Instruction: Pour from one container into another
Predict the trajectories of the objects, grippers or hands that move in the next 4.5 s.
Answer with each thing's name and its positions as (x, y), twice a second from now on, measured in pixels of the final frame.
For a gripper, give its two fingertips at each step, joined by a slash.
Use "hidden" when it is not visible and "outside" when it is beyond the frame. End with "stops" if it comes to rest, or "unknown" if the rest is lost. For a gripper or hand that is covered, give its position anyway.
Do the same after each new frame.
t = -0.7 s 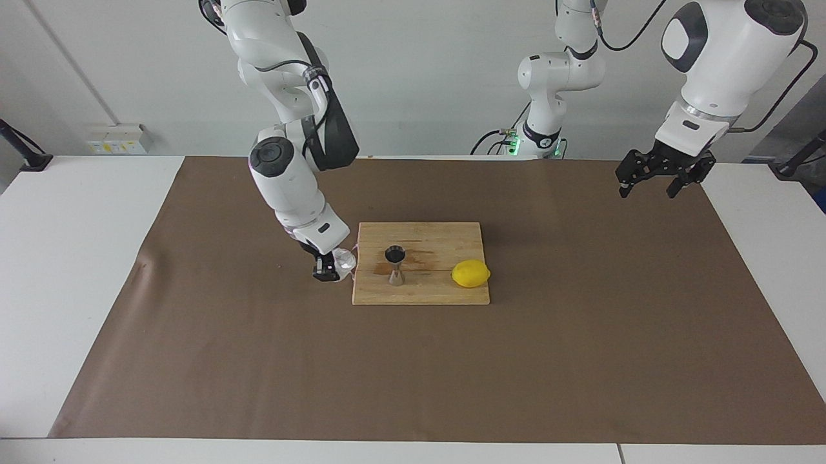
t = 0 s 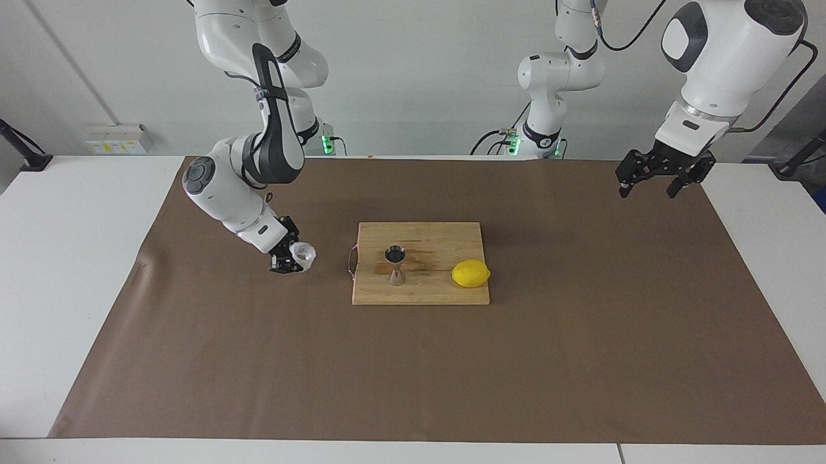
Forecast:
small clear glass cup: (302, 255) (291, 253) (280, 256) stops
robot's right gripper: (300, 270)/(303, 253) (288, 267)/(290, 251) (281, 267)/(284, 247) (276, 268)/(280, 239) (252, 246)/(271, 216) (226, 227)/(266, 207) (238, 206)/(284, 205) (218, 175)/(264, 181) (198, 165)/(242, 174) (194, 163)/(238, 172)

